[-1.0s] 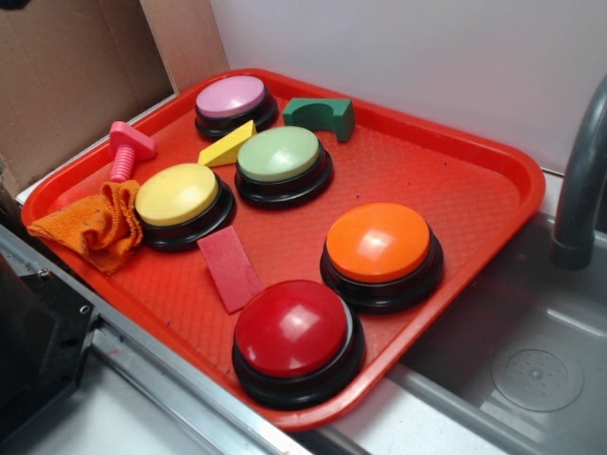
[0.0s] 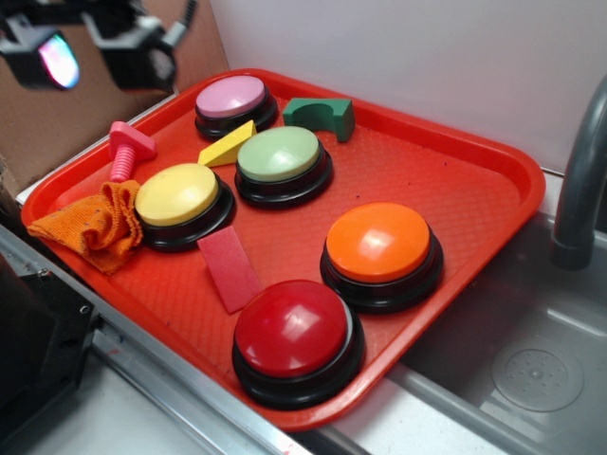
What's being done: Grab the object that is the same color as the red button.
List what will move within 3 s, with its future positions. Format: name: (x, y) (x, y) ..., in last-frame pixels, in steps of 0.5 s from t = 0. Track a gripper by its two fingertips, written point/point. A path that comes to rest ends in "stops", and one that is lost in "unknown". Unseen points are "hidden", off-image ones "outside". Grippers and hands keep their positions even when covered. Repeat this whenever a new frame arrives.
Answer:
red wedge block: (230, 269) (230, 269) (230, 269) (229, 269) (213, 231) (172, 140) (120, 85)
robot's right gripper: (73, 85)/(150, 87) (154, 185)/(235, 171) (187, 247)/(264, 235) (206, 276)/(279, 259) (202, 247)/(259, 237) (175, 136)/(232, 139) (115, 58)/(157, 64)

